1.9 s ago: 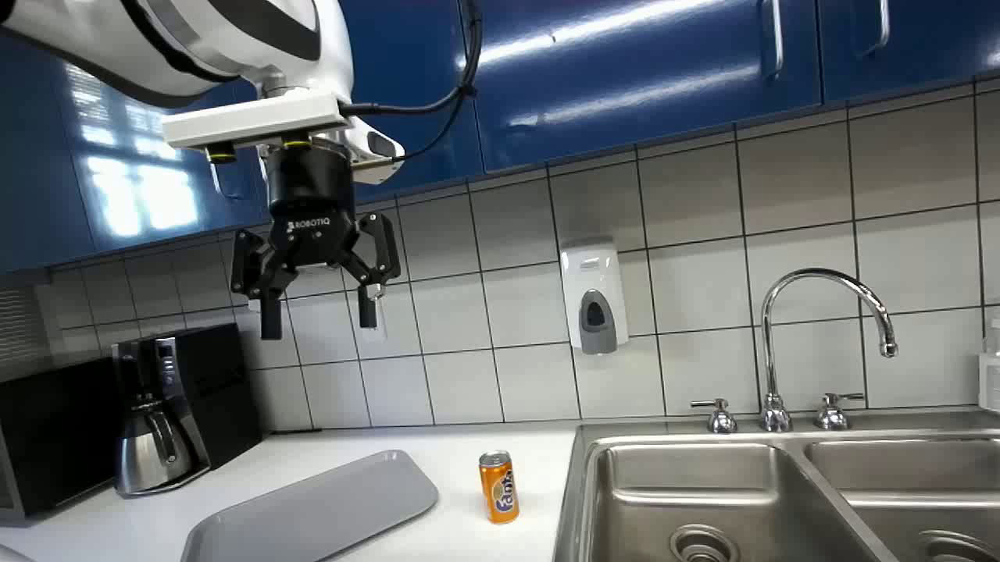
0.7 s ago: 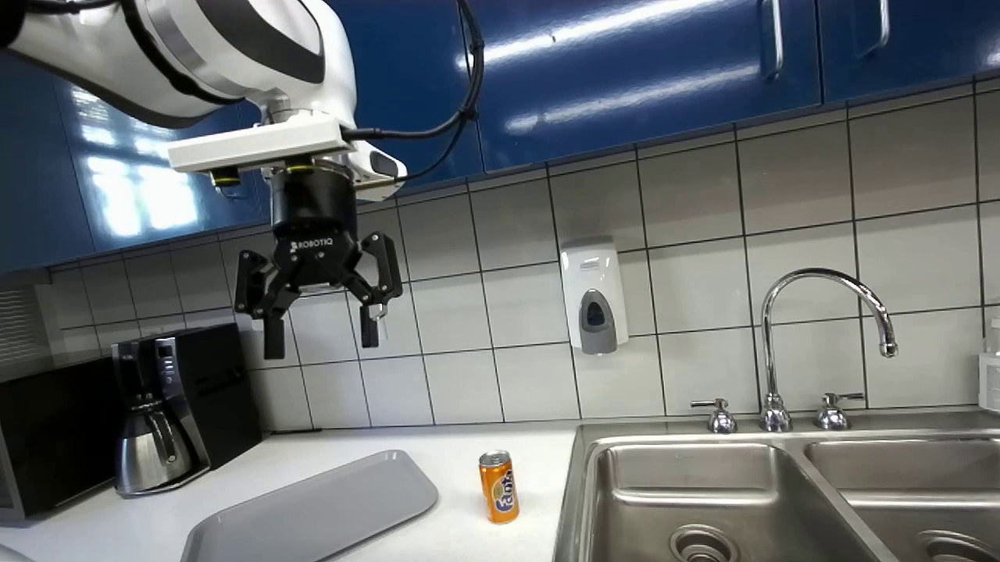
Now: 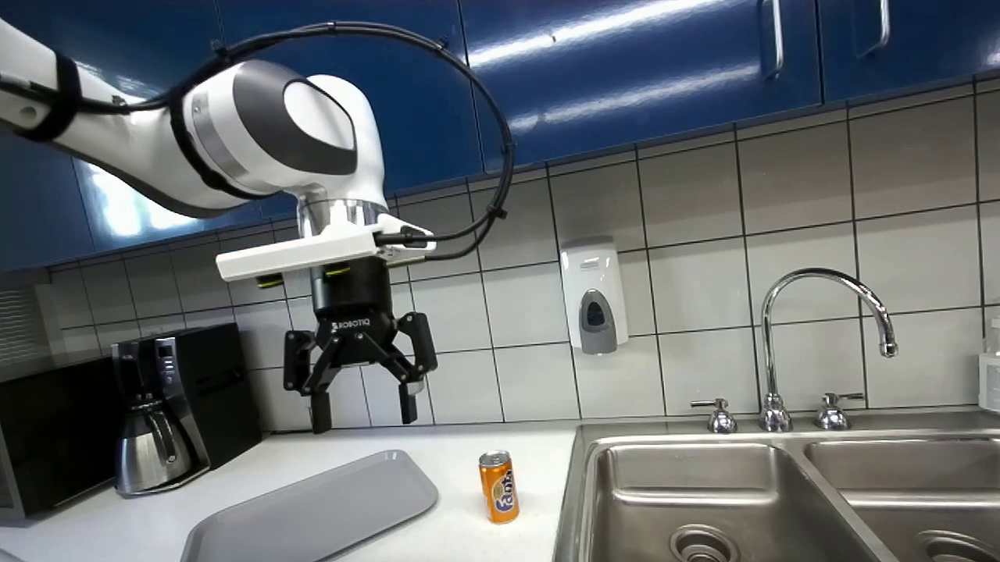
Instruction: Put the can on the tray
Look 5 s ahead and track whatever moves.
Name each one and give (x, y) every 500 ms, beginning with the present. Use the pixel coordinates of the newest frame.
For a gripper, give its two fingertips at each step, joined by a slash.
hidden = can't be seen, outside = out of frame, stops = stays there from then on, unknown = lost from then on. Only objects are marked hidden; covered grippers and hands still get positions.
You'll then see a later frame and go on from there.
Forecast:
gripper: (410, 421)/(327, 432) (443, 447)/(371, 456) (478, 450)/(415, 458) (505, 456)/(448, 462) (522, 462)/(469, 467) stops

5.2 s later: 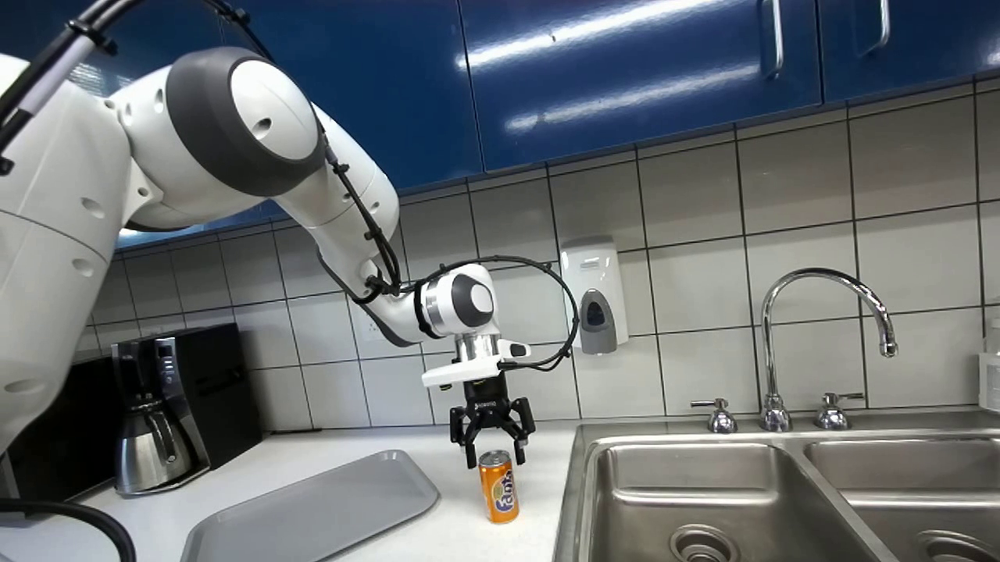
orange Fanta can: (498, 487) (498, 487) (498, 487) (498, 487) (498, 487) (498, 487) (494, 483) (489, 478) (448, 479) (397, 481) (361, 495)
gripper: (521, 465)/(474, 469) (521, 465)/(474, 470) (518, 471)/(472, 475) (520, 478)/(473, 484) (522, 479)/(475, 486) (522, 481)/(476, 487) (517, 486)/(485, 490) (508, 477)/(476, 482) (467, 479)/(434, 484) (415, 477)/(382, 484) (376, 490)/(343, 500)

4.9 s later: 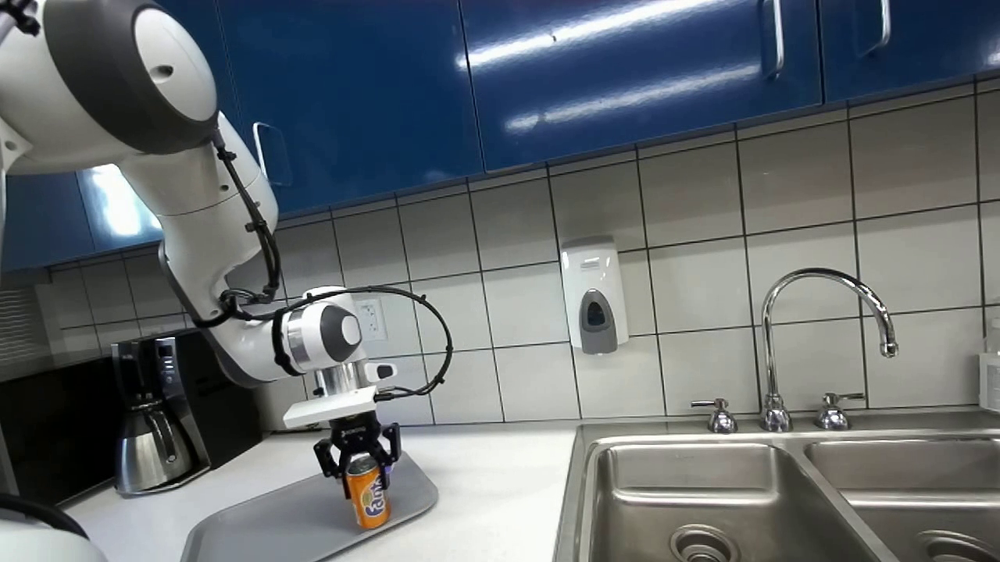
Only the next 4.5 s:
orange Fanta can: (367, 492) (345, 503) stops
gripper: (386, 488)/(352, 497) (362, 495)/(328, 506) (361, 498)/(328, 508) (372, 493)/(323, 509) (376, 481)/(329, 496) (375, 457)/(328, 471) (371, 441)/(324, 455) (374, 434)/(325, 448) (382, 439)/(331, 451) (404, 453)/(354, 460)

